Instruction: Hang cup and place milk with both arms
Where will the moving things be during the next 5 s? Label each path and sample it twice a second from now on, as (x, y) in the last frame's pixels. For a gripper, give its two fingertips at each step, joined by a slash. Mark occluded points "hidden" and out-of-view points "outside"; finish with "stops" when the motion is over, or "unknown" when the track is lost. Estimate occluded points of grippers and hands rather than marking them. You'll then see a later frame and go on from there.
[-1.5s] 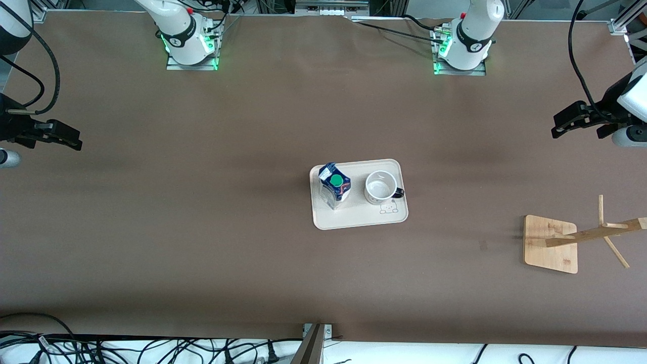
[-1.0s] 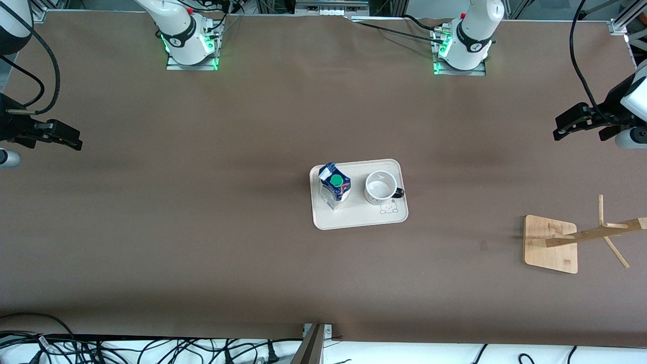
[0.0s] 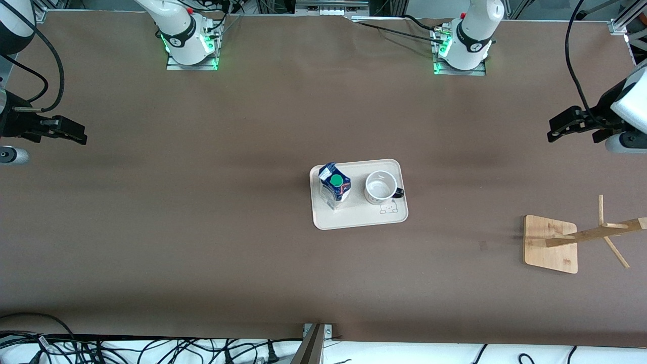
white smiley mug with black handle: (382, 187) (382, 187) (382, 187) (382, 187) (381, 187) (381, 187) (383, 188) (385, 188) (445, 186) (511, 183) (550, 187)
robot's left gripper: (550, 138)/(591, 139) (500, 154)/(532, 151) (430, 175)/(457, 166) (389, 183)/(414, 171) (382, 182)/(405, 170) (381, 177)/(399, 167) (385, 172)/(391, 169) (392, 178)/(394, 177) (461, 186)/(463, 185) (531, 175)/(532, 175) (582, 173)/(585, 174)
robot's right gripper: (42, 139)/(83, 141) (73, 151)/(109, 150) (133, 173)/(167, 174) (169, 175)/(202, 178) (190, 171)/(223, 173) (210, 170)/(242, 173) (222, 167)/(255, 169) (269, 165)/(303, 159) (282, 177)/(312, 163) (309, 160)/(336, 143) (312, 174)/(337, 157)

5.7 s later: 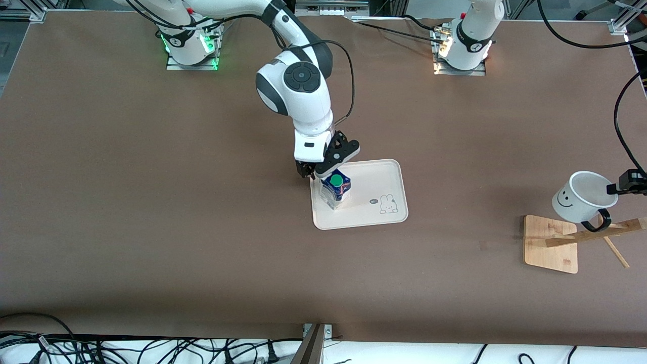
white smiley mug with black handle: (584, 198) (589, 200) (594, 201) (594, 214) (593, 227) stops
blue and white milk carton: (335, 185) (335, 185) (335, 185) (335, 185) (335, 185) (335, 186) (335, 187) (328, 184) (276, 177) (179, 170) (137, 177)
robot's left gripper: (609, 190)/(611, 190) (612, 195)/(614, 195) (620, 193)/(622, 194) (619, 192)/(628, 195) (612, 188)/(642, 197) (597, 169)/(631, 176) (576, 162)/(614, 167) (552, 153)/(592, 156) (546, 137)/(586, 138) (544, 133)/(584, 133) (540, 138)/(578, 137)
robot's right gripper: (313, 177)/(338, 160) (316, 187)/(340, 171) (320, 189)/(346, 174) (321, 190)/(348, 175) (321, 191)/(347, 175) (327, 189)/(342, 181) (330, 188)/(341, 182) (330, 181)/(341, 175) (271, 179)/(285, 175) (152, 168)/(166, 170) (99, 167)/(112, 169)

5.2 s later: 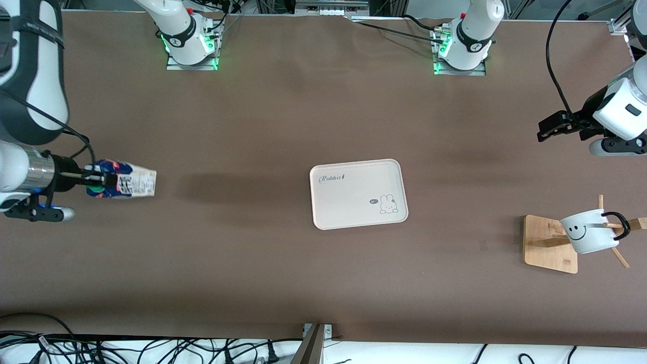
blue and white milk carton: (122, 180) (136, 182) (148, 183) (156, 177) (162, 173) stops
robot's right gripper: (104, 180)/(116, 181) (126, 184)/(136, 185) (134, 179)/(144, 180) (140, 171)/(150, 172) (148, 169)/(158, 169) (141, 169)/(162, 169) (109, 152)/(139, 152) (61, 139)/(97, 137) (38, 141)/(78, 142) (28, 150)/(69, 152) (20, 144)/(62, 147)

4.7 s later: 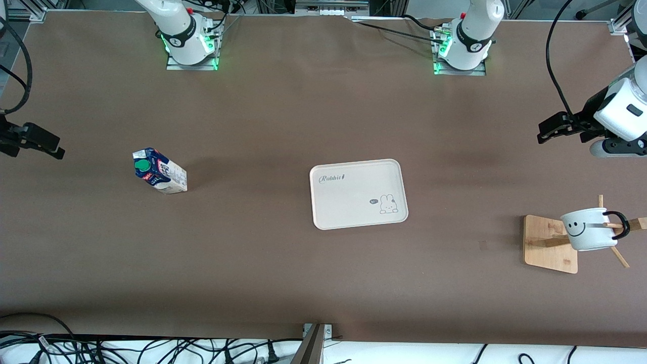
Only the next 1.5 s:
robot's right gripper: (19, 153)/(61, 156) (21, 140)/(63, 142) stops

